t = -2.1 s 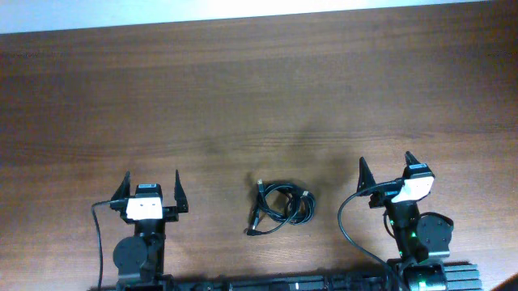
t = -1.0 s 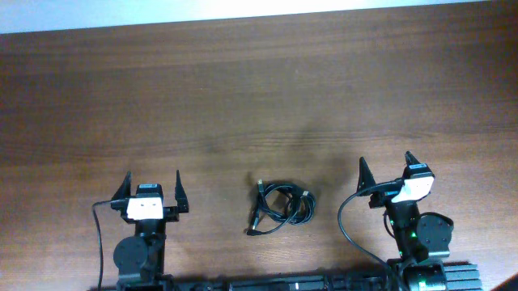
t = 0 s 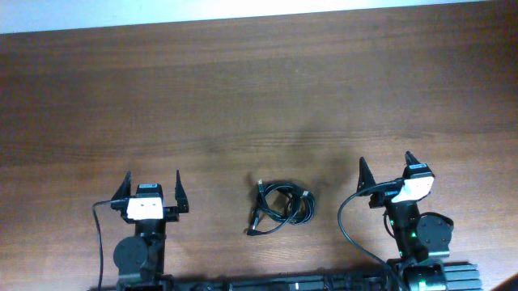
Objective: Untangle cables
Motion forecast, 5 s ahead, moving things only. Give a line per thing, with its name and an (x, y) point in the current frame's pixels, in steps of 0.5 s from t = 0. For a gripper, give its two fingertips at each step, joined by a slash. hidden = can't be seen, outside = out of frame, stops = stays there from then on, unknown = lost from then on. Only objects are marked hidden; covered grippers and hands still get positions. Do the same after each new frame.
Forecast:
robot's left gripper: (131, 173)/(176, 172) (132, 173)/(176, 172) (129, 173)/(174, 171) (132, 172)/(177, 172) (120, 161)/(171, 166) (156, 131)/(199, 154) (221, 131)/(242, 170) (242, 144)/(256, 181) (255, 151)/(266, 185) (271, 151)/(279, 188) (276, 159)/(284, 194)

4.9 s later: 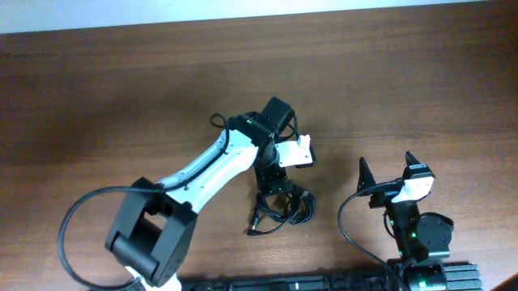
black cable bundle: (282, 206) (282, 206) (287, 200) (291, 195) (313, 156) (331, 129) (347, 106) (354, 95) (358, 96) stops
robot's left gripper: (276, 156)/(284, 192) (279, 167)/(286, 201) (281, 178)/(283, 186) (286, 179)/(286, 180) (296, 148)/(296, 148) (334, 80)/(334, 80) (336, 77)/(336, 77) (333, 83)/(334, 83) (338, 84)/(339, 84) stops
robot's right gripper: (363, 159)/(404, 153) (363, 159)/(404, 153) (363, 159)/(404, 153) (363, 159)/(404, 153) (363, 159)/(404, 153) (363, 159)/(404, 153) (363, 159)/(404, 153) (363, 158)/(404, 153) (356, 160)/(396, 150) (357, 145)/(398, 136) (344, 134)/(380, 126)

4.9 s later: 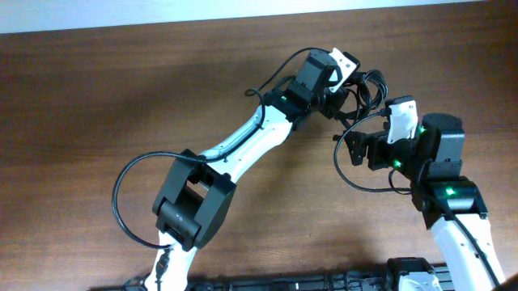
black cable bundle: (361, 98) (356, 101) (340, 113) (323, 125) (322, 134) (323, 140) (342, 122) (355, 114) (366, 101) (370, 89) (361, 98)
robot's left gripper: (341, 86)/(341, 87) (337, 89)/(337, 89) (325, 94)/(325, 94) (317, 99)/(317, 99) (326, 113)/(326, 114) (327, 104)/(325, 128) (307, 89)/(318, 133) (303, 105)/(335, 123) (319, 133)/(352, 117) (325, 134)/(355, 102) (329, 125)/(352, 99)
robot's right gripper: (346, 134)/(382, 125) (344, 134)/(380, 126) (359, 131)/(398, 128) (336, 142)/(369, 121) (331, 148)/(344, 131) (337, 140)/(338, 139) (354, 126)/(354, 126) (366, 118)/(367, 118) (382, 102)/(382, 102) (380, 97)/(380, 97) (372, 101)/(373, 100)

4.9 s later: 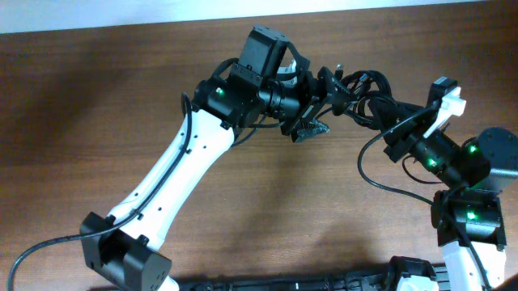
black cable bundle: (362, 98) (360, 98) (358, 99) (355, 103) (350, 106) (343, 105) (334, 104) (330, 100) (327, 94) (329, 94) (304, 95)
robot's left gripper: (329, 127)/(354, 99) (321, 122)/(345, 96) (308, 109)/(342, 97) (306, 95)/(339, 108) (303, 91)/(338, 110) (298, 95)/(301, 96) (276, 94)/(278, 95) (280, 94)/(282, 93) (284, 82)/(285, 82) (285, 80)/(286, 80) (272, 71)/(273, 71)
robot's right gripper: (373, 101)/(373, 101) (372, 100)/(372, 100) (371, 100)/(371, 100) (363, 105)/(364, 105) (362, 107)/(362, 107) (360, 108)/(360, 108) (357, 110)/(357, 110) (357, 110)/(357, 110) (357, 110)/(357, 110) (357, 110)/(357, 110) (350, 118)/(363, 106)

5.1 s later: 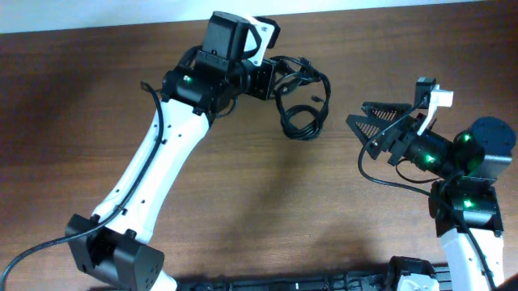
black cable bundle: (299, 95) (309, 82) (329, 103) (330, 111) (322, 118) (316, 96) (293, 81) (317, 95) (340, 114) (343, 123) (349, 129)
robot's left gripper: (272, 69)/(273, 70) (291, 45)/(292, 45) (324, 65)/(324, 66) (318, 75)/(319, 76) (300, 87)/(300, 88) (278, 58)/(279, 58) (279, 49)/(279, 49) (304, 62)/(305, 62) (339, 84)/(340, 85) (342, 92)/(342, 93) (330, 92)/(344, 102)
robot's right gripper: (350, 118)/(363, 106) (349, 113)/(360, 106) (349, 115)/(354, 109) (350, 113)/(351, 113) (351, 113)/(351, 113) (351, 112)/(351, 112) (348, 116)/(355, 109) (347, 117)/(355, 109) (346, 123)/(352, 110) (348, 119)/(351, 113) (349, 117)/(350, 117)

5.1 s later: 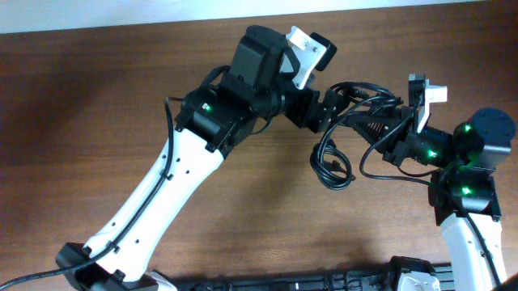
black cable bundle: (351, 129) (349, 123) (348, 121) (347, 126) (347, 128) (349, 122) (352, 119) (351, 118) (349, 117) (349, 117) (326, 89)
robot's left gripper: (316, 81)/(348, 104) (310, 80)/(337, 130) (316, 77)/(336, 132) (332, 55)/(353, 109) (352, 83)/(353, 85) (346, 74)/(348, 76) (360, 72)/(363, 75) (346, 69)/(349, 70) (348, 65)/(351, 66) (348, 64)/(351, 66) (294, 48)/(298, 49)
robot's right gripper: (350, 117)/(350, 117) (349, 114)/(350, 114) (350, 113)/(350, 112) (348, 119)/(348, 119) (348, 120)/(348, 120) (349, 116)/(349, 116) (351, 115)/(351, 115) (350, 113)/(350, 113) (351, 111)/(351, 111) (351, 111)/(351, 111) (348, 130)/(348, 111)

